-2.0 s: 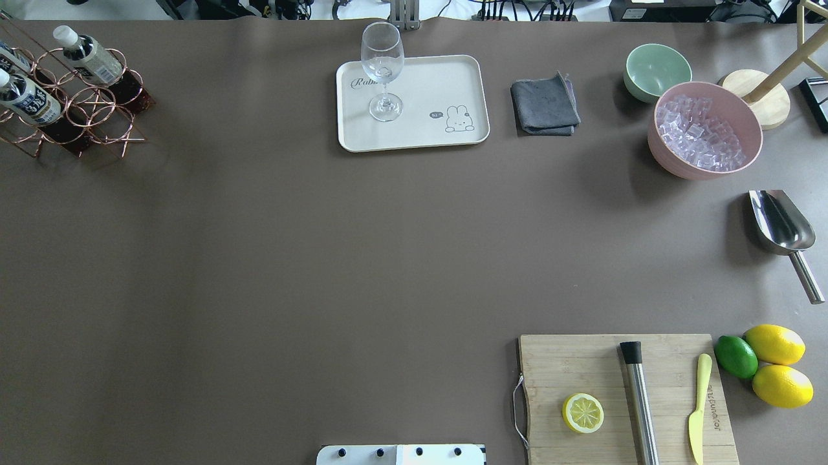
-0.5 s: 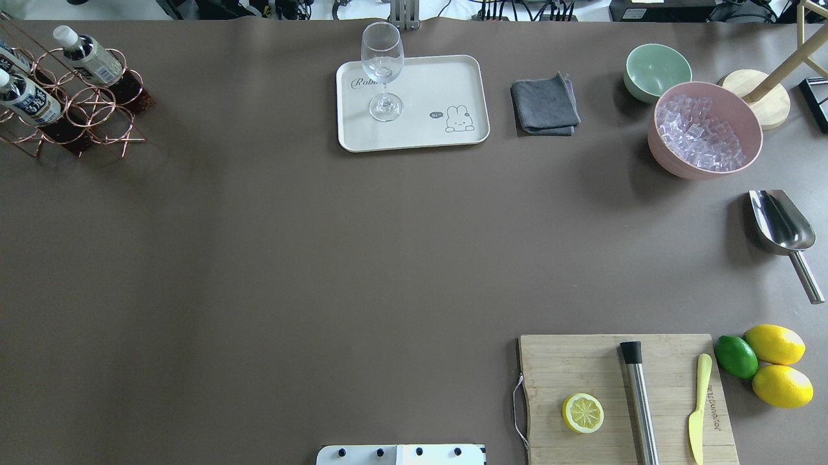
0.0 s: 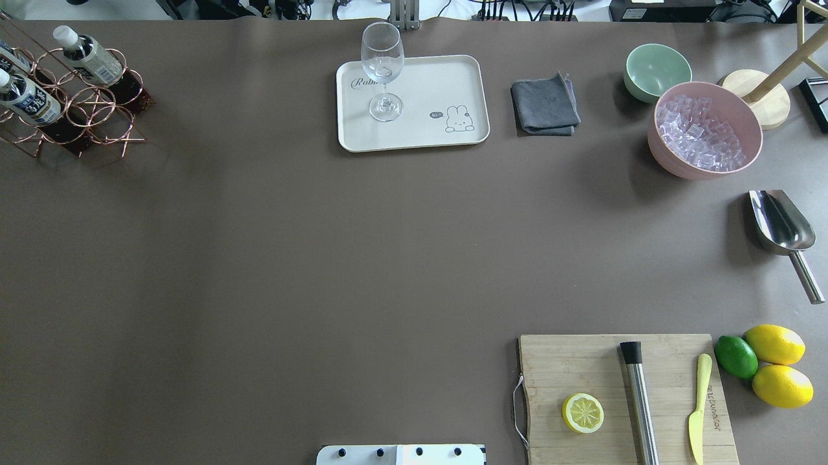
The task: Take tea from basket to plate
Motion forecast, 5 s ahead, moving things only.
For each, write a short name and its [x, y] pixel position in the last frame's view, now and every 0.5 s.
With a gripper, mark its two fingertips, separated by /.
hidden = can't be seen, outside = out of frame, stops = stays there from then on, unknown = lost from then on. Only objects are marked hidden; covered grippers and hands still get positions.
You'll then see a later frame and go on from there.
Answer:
tea bottle with white cap: [40, 111] [40, 111] [40, 111] [40, 111] [40, 111] [40, 111] [40, 111] [40, 111] [39, 111] [31, 107] [24, 104]
robot's right gripper: outside outside outside outside outside outside [766, 169]/[795, 149] [680, 184]/[694, 152] [611, 197]/[616, 157] [543, 184]/[545, 137] [520, 183]/[526, 135]

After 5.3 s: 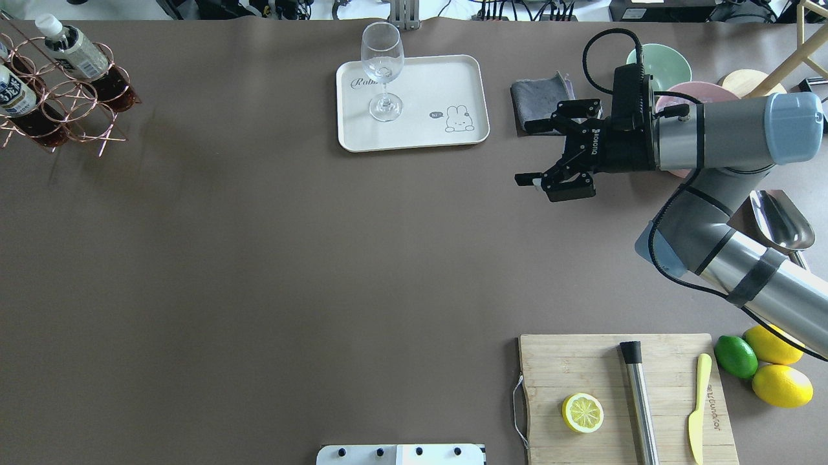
copper wire basket: [53, 92] [115, 148] [186, 205] [290, 258] [356, 261] [376, 254] [380, 252] stops
tea bottle with white cap: [88, 65] [167, 126] [251, 185] [355, 233] [416, 226] [433, 218] stops
tea bottle with white cap: [19, 102] [85, 163] [163, 224] [280, 278] [351, 279] [372, 273] [376, 271] stops
tea bottle with white cap: [5, 61] [70, 108] [144, 154] [242, 216] [304, 225] [323, 220] [328, 219] [333, 217] stops
robot's left gripper: outside [8, 31]/[12, 16] [113, 123]/[119, 107] [255, 195]/[259, 179] [343, 212]/[345, 197] [363, 205]/[364, 189] [372, 200]/[373, 186] [379, 194]/[380, 180] stops
robot's right gripper: [516, 178]/[524, 130] [517, 176]/[526, 127] [516, 174]/[526, 126] [519, 176]/[529, 127] [523, 178]/[532, 130] [530, 186]/[538, 138] [529, 185]/[537, 136] [523, 188]/[531, 138] [491, 207]/[496, 156] [467, 215]/[473, 164] [446, 214]/[453, 164]

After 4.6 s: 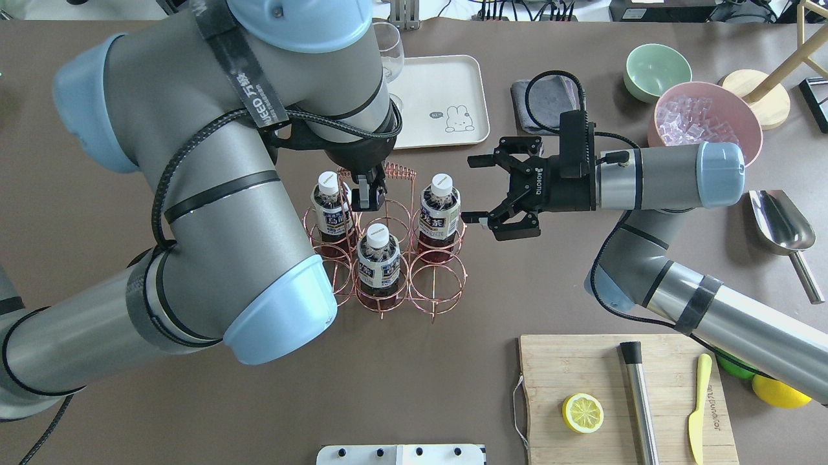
copper wire basket: [386, 248] [386, 248] [386, 248] [386, 248] [387, 245] [390, 240] [393, 234] [396, 234] [399, 236] [394, 233] [376, 224]
tea bottle with white cap: [440, 218] [439, 218] [439, 218] [439, 218] [439, 214] [441, 206] [442, 199] [444, 177] [447, 145] [467, 97] [481, 56]
tea bottle with white cap: [379, 267] [379, 267] [379, 267] [378, 267] [380, 264] [384, 259] [388, 254] [393, 253] [394, 257] [389, 254] [371, 243]
tea bottle with white cap: [334, 214] [334, 214] [334, 214] [334, 214] [335, 212] [337, 208] [340, 204] [339, 206] [346, 207] [341, 204] [322, 195]
robot's left gripper: [379, 194]/[380, 179] [378, 194]/[379, 180] [378, 194]/[379, 180] [378, 194]/[378, 179] [378, 193]/[378, 179] [378, 193]/[378, 179] [378, 194]/[379, 179] [379, 194]/[379, 180] [379, 195]/[379, 180] [376, 193]/[376, 178] [337, 171]/[337, 156]
robot's right gripper: [462, 215]/[468, 164] [442, 215]/[450, 165] [430, 216]/[439, 166] [429, 213]/[437, 169] [431, 206]/[440, 163] [425, 188]/[431, 165] [428, 176]/[432, 159] [430, 146]/[436, 129] [434, 107]/[440, 89] [455, 51]/[464, 35] [466, 15]/[478, 1]

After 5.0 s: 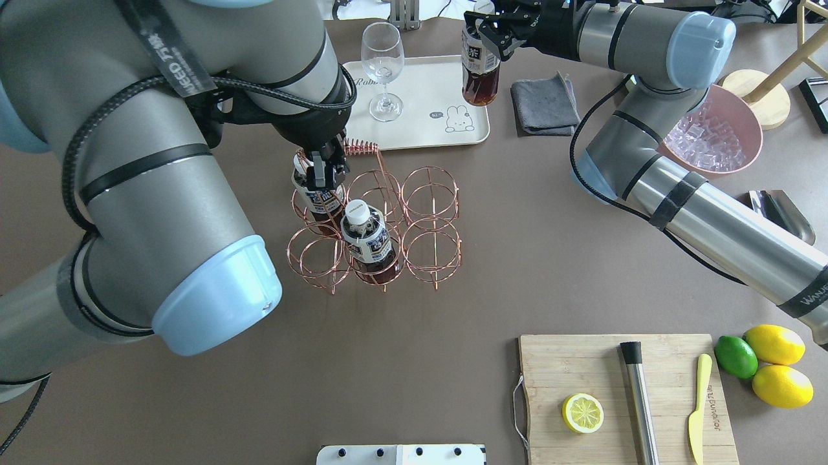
copper wire basket: [375, 223] [292, 178] [208, 132] [143, 106] [81, 84] [70, 72] [52, 77] [45, 79] stops
tea bottle with white cap: [481, 54] [475, 56] [469, 58] [465, 64] [461, 71] [454, 70] stops
tea bottle with white cap: [370, 243] [280, 193] [190, 144] [120, 115] [54, 91] [44, 77] [21, 85] [14, 87] stops
tea bottle with white cap: [321, 195] [240, 143] [160, 91] [93, 66] [28, 47] [19, 39] hidden hidden hidden hidden hidden
robot's left gripper: [334, 170]/[334, 155] [245, 140]/[249, 125] [131, 67]/[135, 53] outside outside outside outside outside outside outside outside
robot's right gripper: [467, 15]/[479, 1] [459, 5]/outside [465, 10]/[481, 4] [457, 26]/[473, 20] [454, 33]/[469, 27] [449, 37]/[468, 28] [439, 42]/[480, 23] [466, 20]/outside [517, 51]/[547, 32] [536, 80]/[566, 64] [571, 91]/[600, 70]

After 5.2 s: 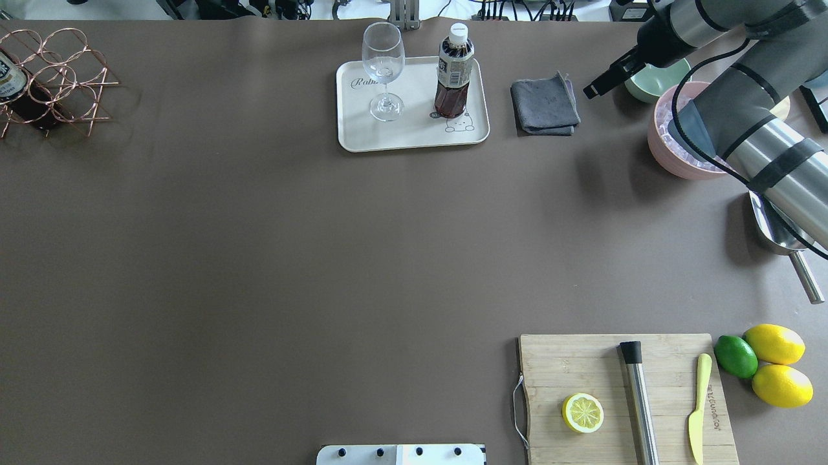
robot's right gripper: [585, 95]/[613, 73] [652, 127]/[683, 107] [742, 187]/[780, 173] outside outside outside outside stops

